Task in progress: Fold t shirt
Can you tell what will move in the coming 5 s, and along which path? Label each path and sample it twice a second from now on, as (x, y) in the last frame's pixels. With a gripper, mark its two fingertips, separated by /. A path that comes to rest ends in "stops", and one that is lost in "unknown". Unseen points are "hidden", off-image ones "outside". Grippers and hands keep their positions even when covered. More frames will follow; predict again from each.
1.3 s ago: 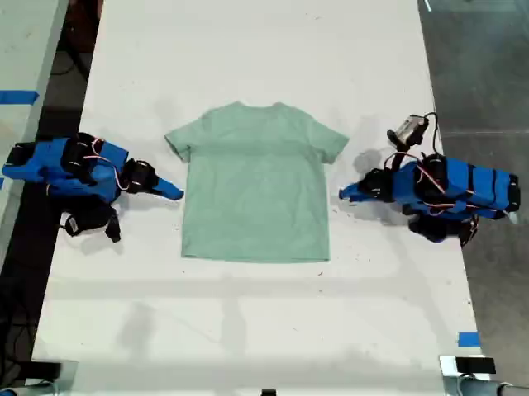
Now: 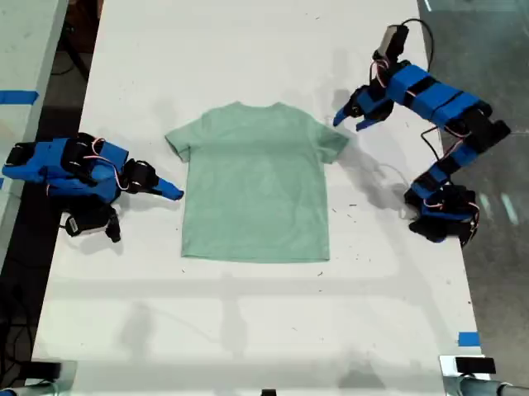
robot's left gripper: (180, 198)/(181, 198) (180, 198)/(181, 198) (180, 198)/(181, 198) (180, 198)/(181, 198) (180, 198)/(181, 198) (180, 198)/(181, 198) (180, 198)/(181, 198) (180, 198)/(181, 198) (182, 186)/(183, 185) (183, 180)/(184, 180) (183, 179)/(184, 178)
robot's right gripper: (359, 123)/(344, 117) (355, 136)/(344, 132) (352, 128)/(350, 128) (296, 129)/(294, 129) (295, 153)/(270, 156) (345, 146)/(343, 146) (356, 195)/(354, 194) (356, 200)/(348, 198) stops

